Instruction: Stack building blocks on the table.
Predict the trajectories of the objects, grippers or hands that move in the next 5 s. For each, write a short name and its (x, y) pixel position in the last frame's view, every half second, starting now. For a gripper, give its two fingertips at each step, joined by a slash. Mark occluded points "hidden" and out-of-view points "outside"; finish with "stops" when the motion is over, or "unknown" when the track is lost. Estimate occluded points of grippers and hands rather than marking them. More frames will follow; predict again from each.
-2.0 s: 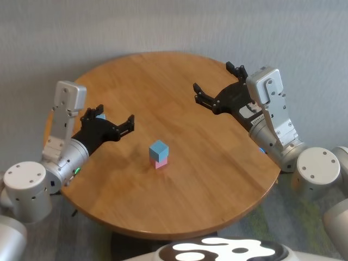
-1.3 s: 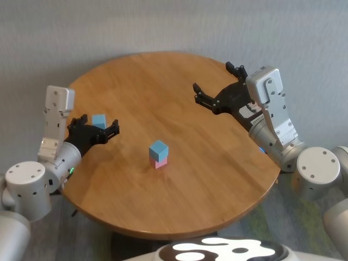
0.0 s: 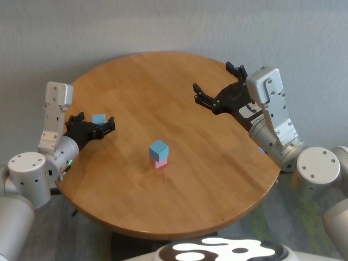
blue cube block: (99, 122) (99, 122) (99, 122) (99, 122) (99, 122) (106, 121) (117, 119) (133, 121) (153, 128) (158, 130) (161, 132)
left gripper: (82, 114)/(112, 119) (85, 115)/(114, 120) (87, 113)/(115, 118) (88, 114)/(113, 118) (91, 115)/(110, 118) (99, 113)/(115, 117) (110, 109)/(127, 117) (128, 109)/(143, 119) (149, 116)/(163, 127) (155, 118)/(169, 128) (158, 120)/(172, 131)

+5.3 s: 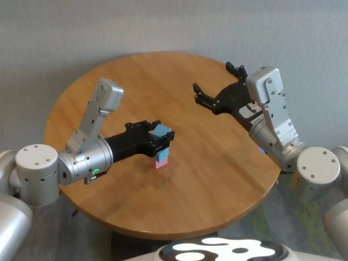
blue cube block: (162, 134) (159, 137) (158, 139) stops
left gripper: (158, 123)/(172, 133) (156, 125)/(170, 135) (155, 128)/(169, 138) (153, 127)/(168, 137) (151, 127)/(170, 138) (148, 122)/(171, 136) (144, 111)/(170, 127) (134, 98)/(163, 116) (117, 89)/(149, 103) (110, 87)/(142, 101) (109, 87)/(141, 101)
right gripper: (195, 85)/(228, 64) (195, 85)/(228, 64) (195, 85)/(228, 64) (195, 85)/(228, 64) (195, 85)/(228, 64) (195, 85)/(228, 64) (195, 85)/(228, 64) (196, 82)/(230, 60) (196, 79)/(231, 57) (194, 89)/(227, 67) (190, 102)/(222, 79)

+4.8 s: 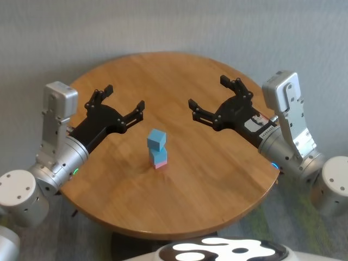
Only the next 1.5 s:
left gripper: (110, 87)/(142, 102) (107, 86)/(139, 100) (104, 85)/(136, 98) (101, 85)/(134, 97)
right gripper: (191, 102)/(223, 78) (188, 102)/(220, 79) (185, 103)/(217, 80) (182, 104)/(215, 81)

